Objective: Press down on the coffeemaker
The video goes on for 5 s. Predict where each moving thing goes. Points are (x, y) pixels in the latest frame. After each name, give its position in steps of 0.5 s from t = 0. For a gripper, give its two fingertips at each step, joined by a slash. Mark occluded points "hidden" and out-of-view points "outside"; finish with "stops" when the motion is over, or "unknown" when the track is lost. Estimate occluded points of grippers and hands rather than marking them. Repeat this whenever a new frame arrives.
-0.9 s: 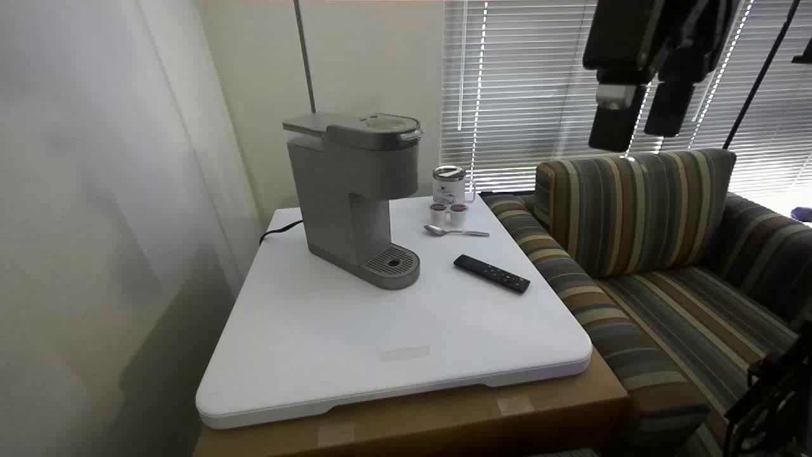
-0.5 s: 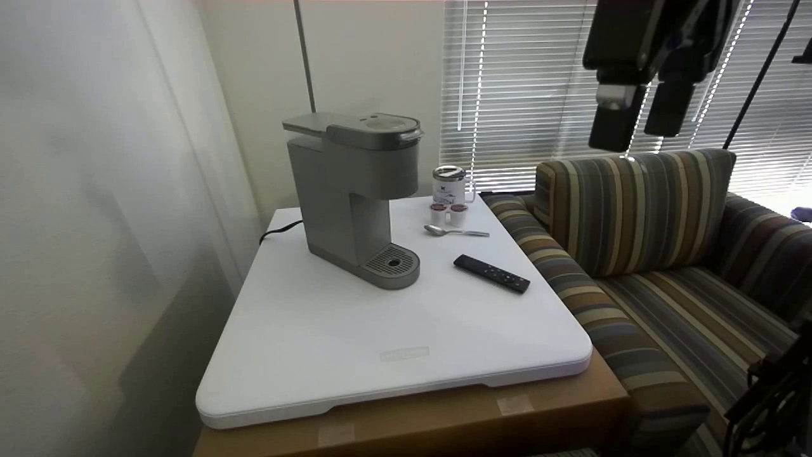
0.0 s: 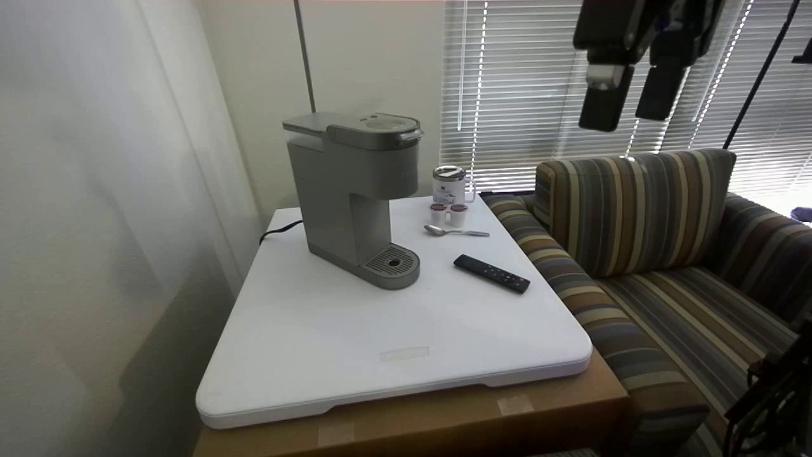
gripper: (645, 117)/(600, 129) (610, 75)/(560, 79) (559, 49)/(509, 51) (550, 47)/(499, 48) (500, 47)/(455, 48) (452, 38)/(427, 41) (413, 60)/(407, 62) (397, 83)/(397, 83) (394, 104)/(394, 104) (390, 115)/(389, 115) (387, 125)/(387, 125)

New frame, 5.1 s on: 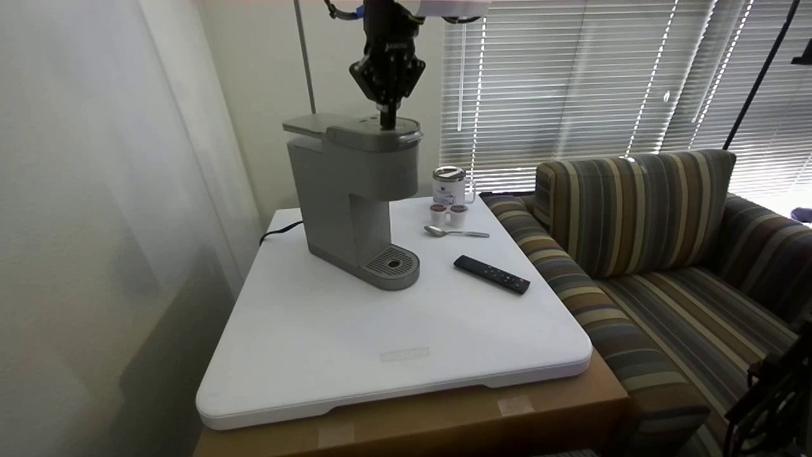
gripper: (387, 125)/(387, 125) (388, 127)/(388, 127) (387, 126)/(387, 126) (387, 126)/(387, 126) (387, 126)/(386, 126) (388, 122)/(388, 122) (391, 94)/(391, 94) (394, 59)/(394, 59) (403, 54)/(392, 55) (416, 51)/(383, 55) (423, 50)/(382, 55)

